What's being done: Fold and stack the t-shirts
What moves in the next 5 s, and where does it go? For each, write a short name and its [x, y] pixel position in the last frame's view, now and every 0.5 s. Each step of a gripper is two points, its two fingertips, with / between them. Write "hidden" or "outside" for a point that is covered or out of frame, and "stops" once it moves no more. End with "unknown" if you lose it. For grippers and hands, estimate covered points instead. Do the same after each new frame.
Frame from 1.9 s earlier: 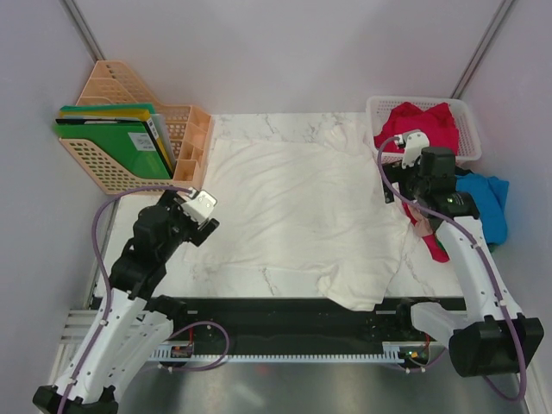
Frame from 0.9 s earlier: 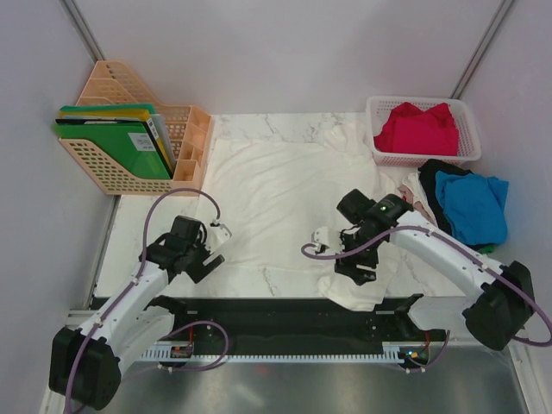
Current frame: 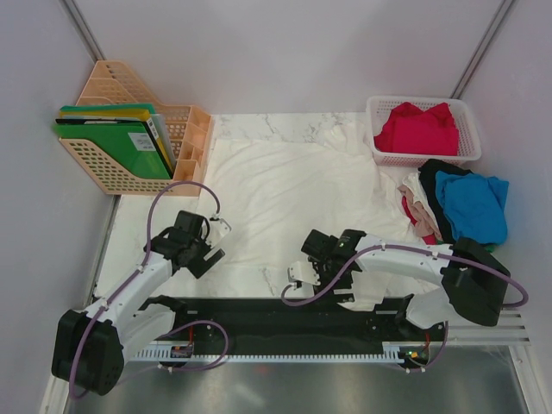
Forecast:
robot's right gripper: [341, 302]/[335, 275] [336, 295]/[334, 281] [337, 289]/[337, 289] [336, 264]/[335, 264] [340, 258]/[339, 231] [350, 254]/[350, 247] [364, 292]/[360, 270] [362, 282]/[362, 282] [371, 262]/[371, 262] [377, 253]/[377, 231] [372, 268]/[370, 255]

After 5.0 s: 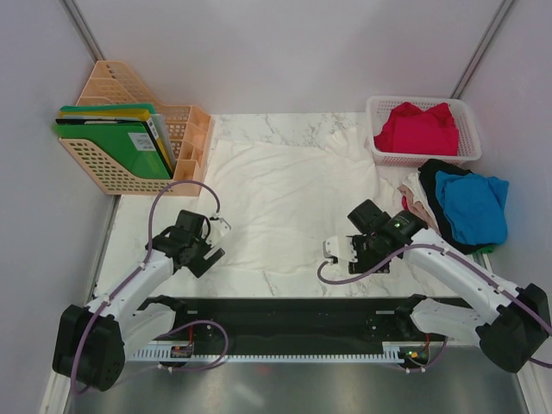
robot's right gripper: [372, 270]/[369, 254] [371, 286]/[367, 267] [370, 274]/[370, 274] [379, 255]/[377, 237] [380, 245]/[380, 230] [376, 261]/[375, 244] [376, 270]/[375, 248] [374, 258]/[374, 258] [372, 238]/[372, 238] [370, 233]/[370, 233] [369, 234]/[369, 234]

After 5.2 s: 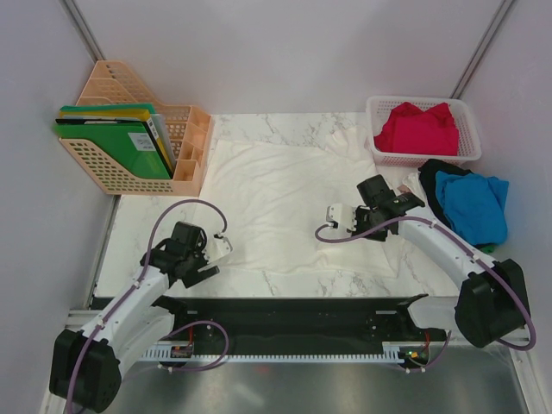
white t-shirt: [304, 207] [304, 207] [304, 207] [304, 207] [304, 206] [305, 202] [306, 199] [306, 198] [306, 196] stops
robot's left gripper: [181, 248]/[193, 274] [181, 244]/[186, 256] [184, 256]/[184, 256] [188, 242]/[188, 242] [189, 244]/[189, 244] [193, 232]/[193, 232] [193, 233]/[193, 233] [196, 226]/[196, 226] stops
robot's right gripper: [369, 234]/[369, 234] [368, 235]/[368, 235] [368, 235]/[368, 235] [368, 232]/[368, 232] [372, 225]/[372, 225] [389, 217]/[389, 217] [393, 209]/[393, 209] [392, 204]/[392, 204] [388, 187]/[388, 187] [382, 179]/[382, 179] [366, 172]/[366, 172]

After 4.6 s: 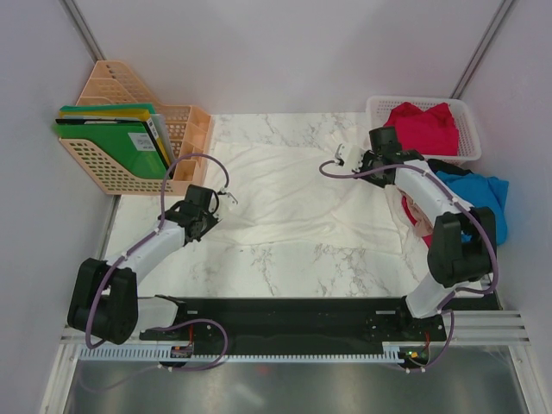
robot's left gripper: [196, 226]/[196, 226] [196, 226]/[196, 226] [196, 226]/[196, 226] [197, 221]/[197, 221] [193, 224]/[193, 224] [181, 210]/[196, 225] [176, 205]/[193, 220] [193, 207]/[213, 227] [215, 188]/[235, 205] [220, 198]/[238, 213] [213, 216]/[232, 232]
robot's right gripper: [374, 177]/[374, 177] [364, 167]/[364, 167] [360, 162]/[360, 162] [361, 162]/[361, 162] [361, 162]/[361, 162] [359, 170]/[369, 150] [384, 161]/[390, 157] [367, 226]/[387, 209] [344, 202]/[365, 188] [338, 197]/[359, 186] [342, 215]/[363, 203]

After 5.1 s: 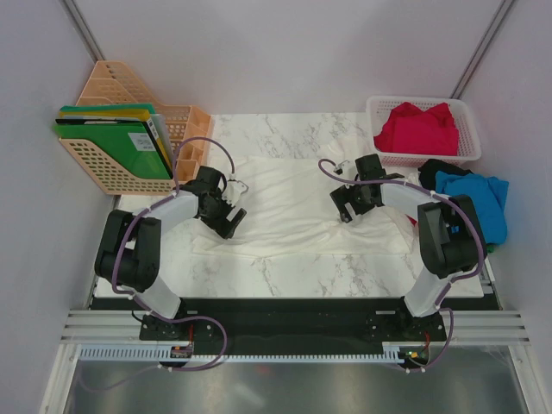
robot's left gripper: [213, 219]/[231, 235] [210, 200]/[229, 221] [211, 245]/[216, 251] [213, 248]/[219, 256] [215, 251]/[215, 251] [215, 237]/[215, 237] [213, 213]/[224, 229] [205, 209]/[219, 228] [204, 214]/[219, 232] [204, 213]/[219, 231] [206, 208]/[221, 226]
robot's right gripper: [344, 218]/[364, 206] [355, 199]/[379, 183] [365, 218]/[390, 202] [367, 217]/[392, 202] [366, 218]/[391, 202] [366, 218]/[391, 203] [364, 222]/[388, 206] [364, 223]/[388, 207] [355, 218]/[372, 206] [358, 234]/[379, 218] [348, 245]/[365, 226]

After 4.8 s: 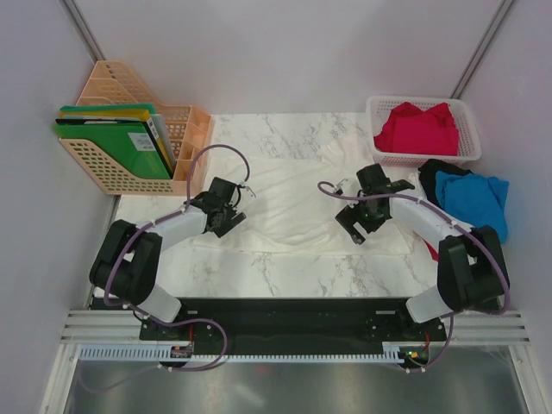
robot's left gripper: [207, 208]/[221, 226] [206, 208]/[220, 226] [206, 208]/[220, 226] [204, 210]/[219, 228] [196, 207]/[212, 225] [214, 214]/[227, 234] [213, 222]/[226, 242] [213, 223]/[225, 242] [211, 225]/[224, 245] stops
robot's right gripper: [355, 241]/[373, 222] [353, 242]/[370, 224] [363, 237]/[380, 218] [377, 246]/[394, 226] [382, 239]/[402, 217] [352, 238]/[368, 218] [323, 223]/[337, 204] [313, 233]/[318, 224] [320, 231]/[327, 218] [333, 223]/[339, 212] [334, 223]/[339, 214]

